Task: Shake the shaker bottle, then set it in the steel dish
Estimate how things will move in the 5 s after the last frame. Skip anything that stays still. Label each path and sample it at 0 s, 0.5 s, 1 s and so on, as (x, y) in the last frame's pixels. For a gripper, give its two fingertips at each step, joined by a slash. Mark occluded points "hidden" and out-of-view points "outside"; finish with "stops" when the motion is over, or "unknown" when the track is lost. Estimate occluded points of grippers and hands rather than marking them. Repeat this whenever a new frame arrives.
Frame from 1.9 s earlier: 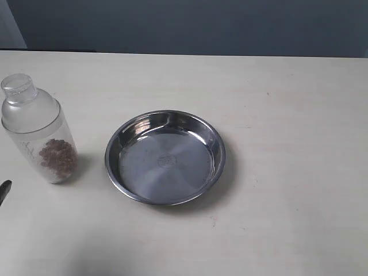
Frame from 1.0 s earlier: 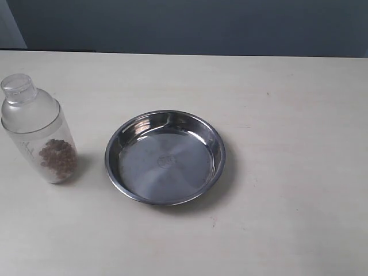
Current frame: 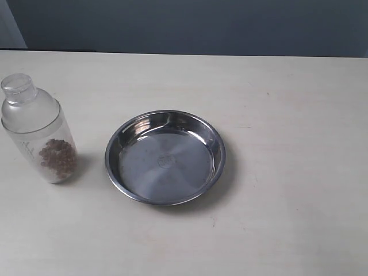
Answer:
clear plastic shaker bottle: (39, 129) (39, 129) (39, 129) (39, 129) (39, 129) (39, 129) (38, 129) (37, 129) (35, 127) (41, 123) (41, 114)
black robot gripper: outside outside (10, 51)/(0, 34) (21, 109)/(0, 92) (28, 83)/(0, 69) (50, 96)/(4, 84) (67, 111)/(7, 101) (70, 125)/(12, 113) (68, 122)/(15, 111) (74, 122)/(24, 109) (75, 113)/(24, 100)

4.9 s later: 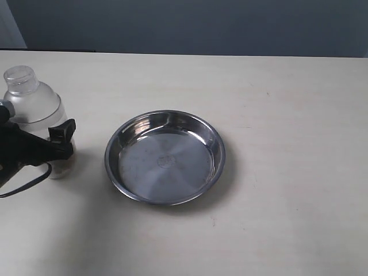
clear plastic shaker bottle: (40, 122) (47, 83) (67, 39) (137, 77) (144, 80) (156, 74) (176, 93) (182, 46) (178, 66) (160, 101) (162, 56)
black robot gripper: (73, 120)/(23, 108) (84, 86)/(29, 72) (104, 29)/(43, 18) (173, 89)/(116, 66) (178, 90)/(125, 70) (191, 80)/(136, 60) (210, 102)/(158, 81) (223, 48)/(162, 27) (216, 74)/(157, 51) (194, 111)/(144, 89) (202, 58)/(145, 38)

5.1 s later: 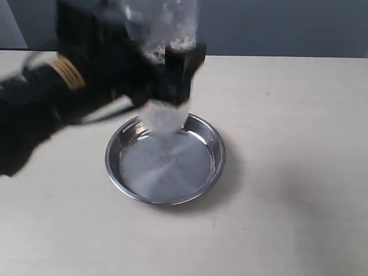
clear plastic shaker bottle: (163, 47) (167, 102) (162, 60) (161, 46) (161, 32) (138, 59) (117, 72) (137, 82) (164, 97) (168, 102) (174, 98)
black robot gripper: (204, 47)/(145, 28) (201, 114)/(148, 92) (204, 71)/(144, 47) (205, 51)/(142, 29) (207, 32)/(140, 12) (179, 66)/(119, 46) (156, 76)/(99, 60) (175, 90)/(118, 70) (201, 114)/(147, 86) (204, 118)/(152, 91) (209, 113)/(157, 88)

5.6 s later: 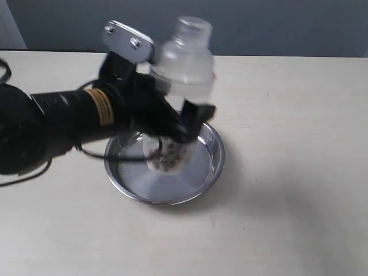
clear plastic shaker bottle: (180, 93) (170, 88) (183, 83) (182, 45) (182, 35) (175, 33) (163, 30) (164, 58) (164, 45) (162, 41) (182, 49)
black robot gripper: (214, 108)/(163, 84) (205, 99)/(153, 77) (219, 91)/(165, 67) (225, 40)/(164, 22) (228, 31)/(163, 12) (223, 31)/(158, 12) (211, 26)/(144, 7) (207, 66)/(148, 44) (212, 41)/(145, 20) (208, 41)/(144, 20) (227, 58)/(164, 32)

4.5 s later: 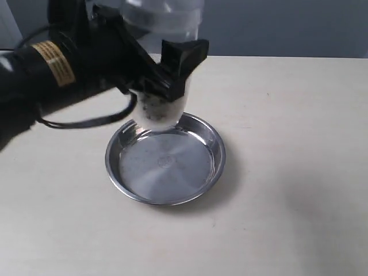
clear plastic shaker bottle: (162, 41) (182, 49) (173, 70) (149, 83) (165, 98) (163, 100) (154, 105) (161, 117) (167, 120) stops
black robot gripper: (208, 41)/(144, 20) (227, 58)/(164, 32) (216, 82)/(156, 57) (188, 87)/(133, 71) (202, 110)/(150, 87) (201, 115)/(149, 90) (189, 116)/(139, 94) (192, 121)/(146, 103) (197, 124)/(153, 106) (202, 124)/(154, 104) (205, 109)/(156, 85)

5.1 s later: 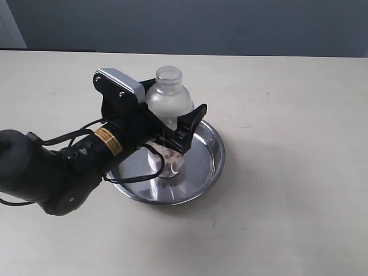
black robot gripper: (205, 105)/(156, 80) (200, 72)/(145, 45) (191, 36)/(127, 5) (40, 0)/(0, 0) (0, 0)/(0, 0) outside outside outside outside outside outside

